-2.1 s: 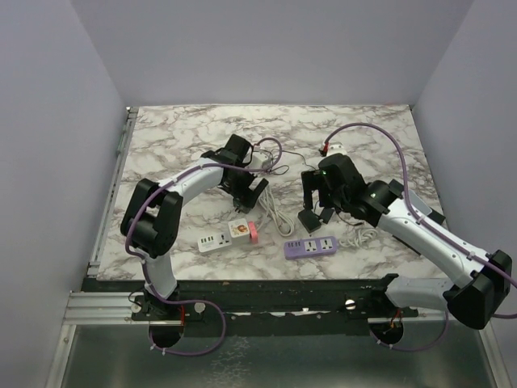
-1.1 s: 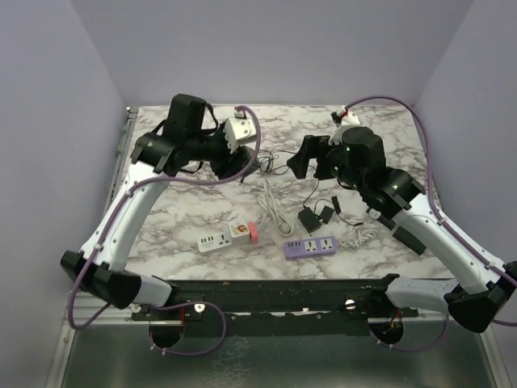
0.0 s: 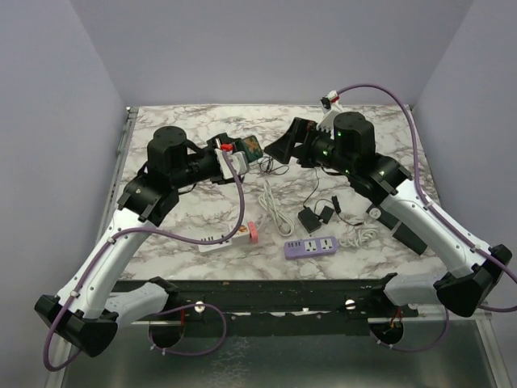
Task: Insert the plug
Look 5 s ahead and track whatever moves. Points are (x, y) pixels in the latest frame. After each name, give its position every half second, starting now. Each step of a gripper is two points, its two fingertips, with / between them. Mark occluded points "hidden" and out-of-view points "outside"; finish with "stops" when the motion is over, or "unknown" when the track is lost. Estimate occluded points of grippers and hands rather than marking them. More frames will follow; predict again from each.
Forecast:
dark green cube plug: (251, 148) (247, 162) (244, 175) (250, 186) (259, 196) (263, 199) (264, 200) (262, 192) (259, 181) (250, 164) (247, 163)
robot's left gripper: (242, 142)/(248, 162) (238, 123)/(250, 140) (239, 168)/(242, 188) (245, 167)/(246, 186) (258, 183)/(257, 204) (263, 191)/(260, 212) (263, 192)/(261, 212) (263, 188)/(261, 209) (248, 165)/(253, 203) (235, 155)/(244, 191) (245, 154)/(251, 176)
robot's right gripper: (266, 148)/(289, 151) (266, 145)/(288, 149) (280, 155)/(300, 144) (266, 172)/(281, 157) (287, 207)/(290, 170) (276, 220)/(273, 184) (266, 217)/(264, 185) (265, 211)/(266, 190) (264, 202)/(268, 183) (245, 175)/(254, 162) (241, 174)/(250, 163)

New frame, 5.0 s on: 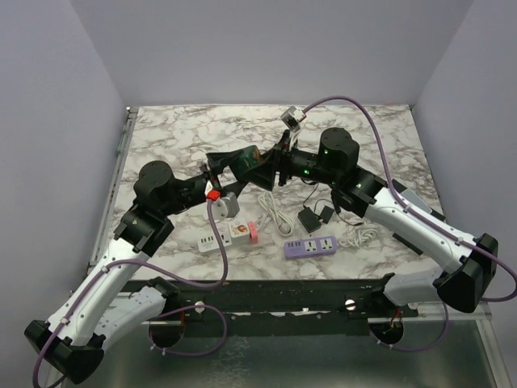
dark green cube plug: (246, 162) (257, 173) (268, 199) (265, 192) (262, 186) (254, 168) (250, 167) (246, 166) (245, 168) (285, 201) (323, 233)
robot's left gripper: (245, 155)/(251, 176) (254, 160)/(259, 185) (268, 189)/(266, 213) (268, 192)/(264, 216) (254, 167)/(260, 206) (244, 157)/(252, 194) (246, 156)/(252, 177) (245, 158)/(252, 180) (244, 160)/(251, 181) (238, 156)/(252, 187) (219, 169)/(239, 192)
robot's right gripper: (241, 175)/(250, 164) (271, 202)/(278, 168) (279, 218)/(279, 181) (273, 212)/(272, 190) (266, 202)/(269, 183) (254, 178)/(262, 164) (247, 174)/(254, 162) (242, 175)/(255, 162) (242, 170)/(253, 162) (282, 200)/(298, 197) (323, 239)/(341, 238)

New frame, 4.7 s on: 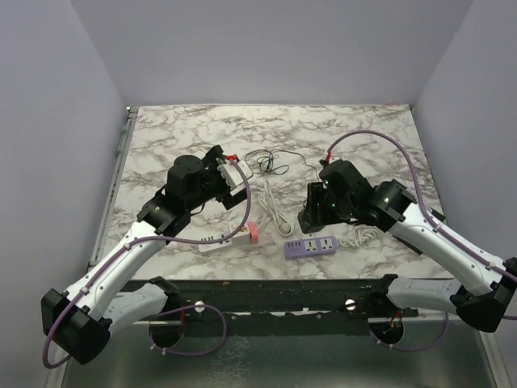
dark green cube plug: (310, 220) (332, 242) (330, 241) (328, 239) (328, 240) (328, 240) (327, 241) hidden hidden hidden hidden
robot's left gripper: (229, 159)/(246, 187) (210, 166)/(233, 186) (185, 164)/(210, 177) (184, 168)/(210, 181) (185, 168)/(211, 181) (184, 166)/(210, 179) (184, 166)/(210, 179) (183, 166)/(209, 179) (183, 166)/(209, 178) (193, 161)/(218, 175) (218, 168)/(238, 190)
robot's right gripper: (306, 217)/(323, 216) (325, 239)/(344, 238) (324, 236)/(342, 237) (322, 235)/(339, 236) (323, 236)/(341, 237) (323, 236)/(340, 238) (323, 234)/(340, 236) (321, 239)/(339, 241) (318, 243)/(336, 245) (318, 243)/(336, 245) (324, 246)/(342, 248)

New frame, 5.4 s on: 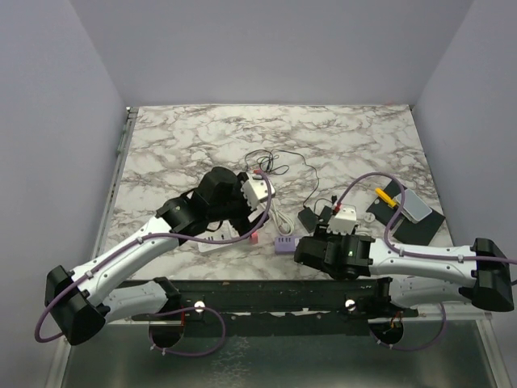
robot's left gripper: (249, 198)/(263, 224) (250, 201)/(265, 227) (243, 197)/(262, 222) (235, 187)/(256, 209) (236, 186)/(257, 207) (236, 186)/(257, 207) (235, 179)/(257, 200) (234, 176)/(257, 196) (231, 173)/(254, 192) (226, 166)/(249, 185) (223, 153)/(247, 173)
robot's right gripper: (316, 241)/(334, 244) (314, 235)/(332, 239) (312, 235)/(330, 237) (310, 232)/(328, 233) (310, 234)/(328, 236) (310, 235)/(327, 236) (309, 236)/(327, 237) (310, 235)/(328, 237) (308, 234)/(326, 236) (293, 231)/(324, 232) (315, 206)/(337, 211)

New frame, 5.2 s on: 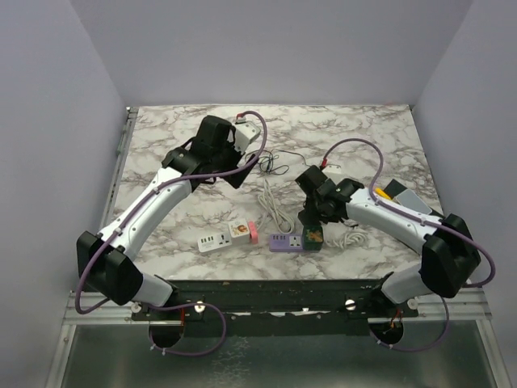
black power adapter with thin cord: (309, 220) (309, 220) (309, 220) (309, 220) (306, 216) (306, 216) (306, 216) (306, 216) (292, 197) (280, 185) (282, 187)
robot's left gripper: (220, 156)/(243, 175) (203, 144)/(228, 161) (202, 144)/(227, 160) (204, 144)/(229, 161) (204, 142)/(228, 160) (204, 144)/(228, 162) (207, 149)/(230, 167) (208, 148)/(231, 167) (208, 142)/(231, 160) stops
robot's right gripper: (311, 214)/(327, 216) (289, 202)/(304, 202) (279, 177)/(297, 177) (302, 193)/(322, 195) (290, 172)/(290, 172) (283, 174)/(301, 176) (300, 190)/(320, 193) (300, 194)/(313, 195) (283, 174)/(283, 174) (268, 173)/(290, 174) (274, 179)/(295, 178)

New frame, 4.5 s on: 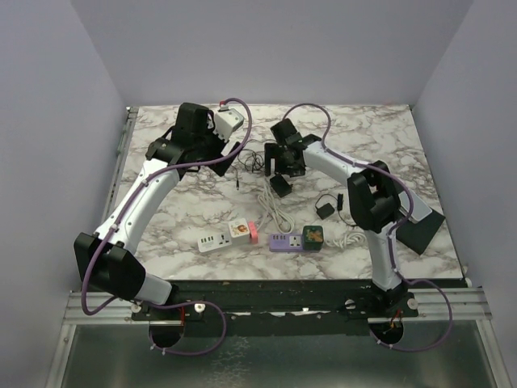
black power adapter with thin cord: (280, 185) (282, 187) (284, 188) (279, 174) (272, 164) (251, 169) (238, 176) (236, 182) (236, 184) (238, 177) (244, 170)
robot's left gripper: (207, 144)/(229, 163) (208, 143)/(230, 163) (209, 138)/(231, 159) (210, 133)/(233, 154) (217, 132)/(231, 164) (224, 145)/(226, 180) (234, 159)/(231, 187) (235, 170)/(233, 187) (235, 176)/(232, 187) (239, 173)/(238, 185) (234, 165)/(239, 175)
robot's right gripper: (268, 174)/(291, 175) (274, 179)/(295, 178) (274, 183)/(289, 180) (281, 189)/(289, 187) (260, 154)/(271, 152) (241, 173)/(245, 169) (229, 182)/(231, 176) (230, 187)/(232, 181) (229, 189)/(230, 184) (236, 186)/(242, 172) (260, 180)/(268, 152)

